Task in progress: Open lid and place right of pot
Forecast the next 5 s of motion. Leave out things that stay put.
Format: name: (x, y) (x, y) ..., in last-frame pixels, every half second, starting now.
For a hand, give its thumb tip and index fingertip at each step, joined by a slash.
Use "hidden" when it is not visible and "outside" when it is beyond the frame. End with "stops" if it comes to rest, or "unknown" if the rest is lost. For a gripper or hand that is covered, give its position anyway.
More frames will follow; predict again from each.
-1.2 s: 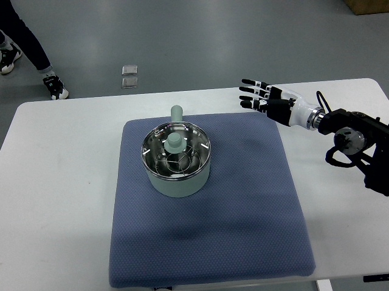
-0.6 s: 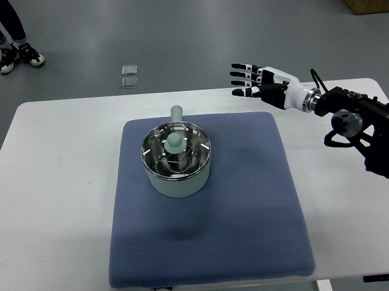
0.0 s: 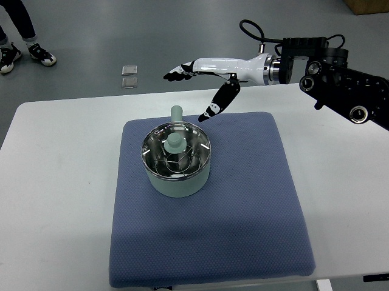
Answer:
glass lid with green knob: (176, 149) (176, 149) (176, 149) (176, 149) (176, 149) (176, 148) (177, 146) (177, 144) (176, 141) (178, 130) (216, 126)
white and black robot hand: (199, 120)/(164, 78) (190, 140)/(140, 119) (187, 146)/(140, 131) (187, 144)/(152, 135) (185, 144)/(157, 138) (184, 142)/(161, 138) (184, 140)/(165, 138) (184, 137)/(167, 136) (184, 133)/(167, 133) (186, 121)/(169, 121) (224, 118)/(208, 117)

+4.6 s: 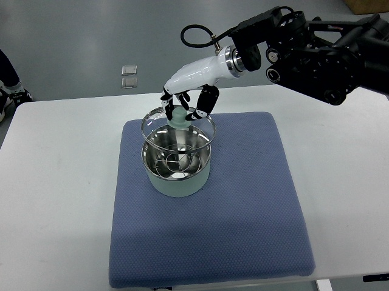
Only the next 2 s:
glass lid with green knob: (178, 128) (224, 126) (253, 135) (254, 151) (254, 151)
white and black robot hand: (187, 118)/(170, 119) (233, 118)/(217, 117) (260, 126)/(239, 113) (261, 120)/(237, 94) (262, 94)/(249, 71)

